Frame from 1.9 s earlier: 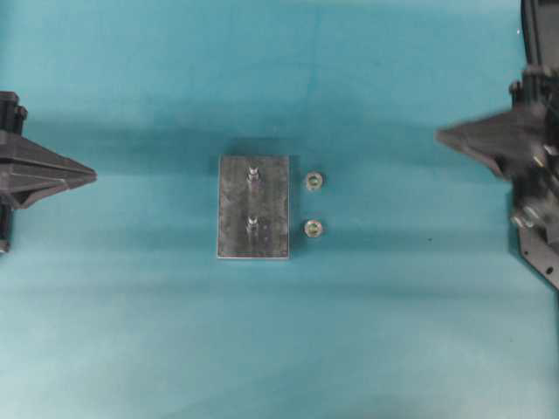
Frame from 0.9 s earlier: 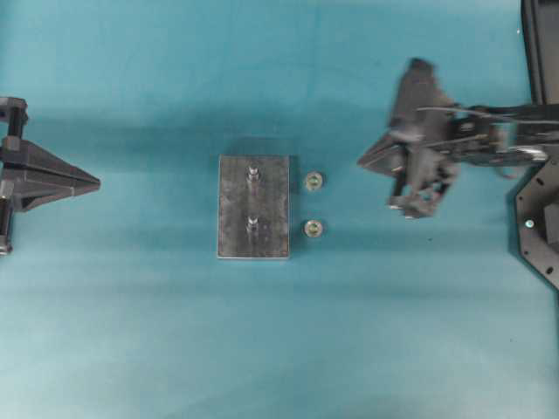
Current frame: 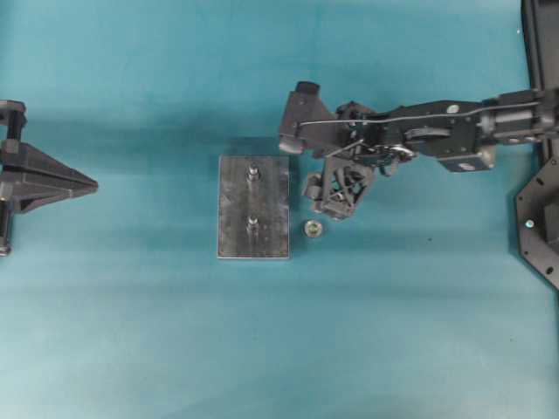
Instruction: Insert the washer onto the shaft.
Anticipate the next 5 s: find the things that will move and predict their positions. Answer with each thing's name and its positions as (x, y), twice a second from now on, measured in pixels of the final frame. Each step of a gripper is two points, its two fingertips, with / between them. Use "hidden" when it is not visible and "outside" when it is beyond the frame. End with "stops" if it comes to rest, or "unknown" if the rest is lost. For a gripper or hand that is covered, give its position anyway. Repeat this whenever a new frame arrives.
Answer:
metal washer: (314, 182) hidden hidden hidden hidden hidden hidden hidden (254, 176) stops
robot's left gripper: (84, 172)/(83, 175) (79, 172)/(79, 175) (80, 173)/(79, 176) (77, 172)/(76, 175) (73, 171)/(73, 174) stops
robot's right gripper: (309, 193)/(321, 151) (313, 191)/(321, 162) (312, 188)/(316, 172) (281, 166)/(285, 149) (252, 168)/(256, 150) (256, 171)/(260, 153) (251, 169)/(255, 152) (255, 176)/(261, 149) (251, 174)/(261, 133) (311, 212)/(317, 167) (321, 245)/(327, 204)

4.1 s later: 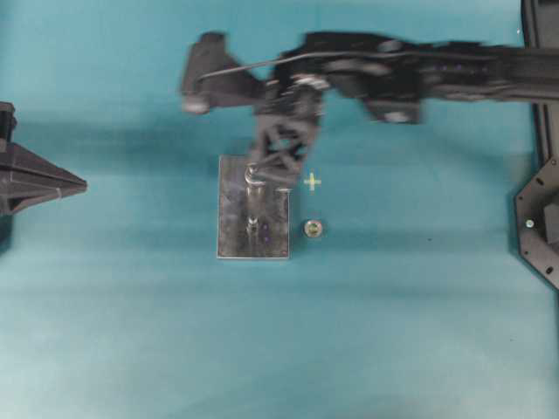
robot's right gripper: (263, 168)/(273, 125) (315, 230)/(320, 186) (318, 248)/(323, 208) (312, 247)/(319, 208) (313, 238)/(318, 209) (322, 238)/(324, 220) (297, 213)/(300, 194) (261, 210)/(264, 190) (256, 219)/(258, 199) stops

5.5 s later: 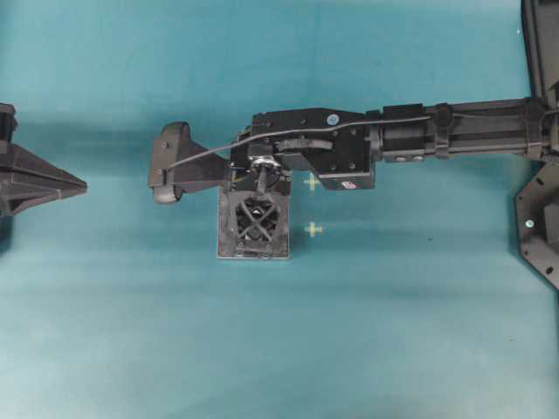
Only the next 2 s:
robot's right gripper: (252, 226)/(255, 197) (252, 224)/(255, 191) (251, 234)/(256, 188) (247, 246)/(254, 201) (246, 237)/(255, 192)

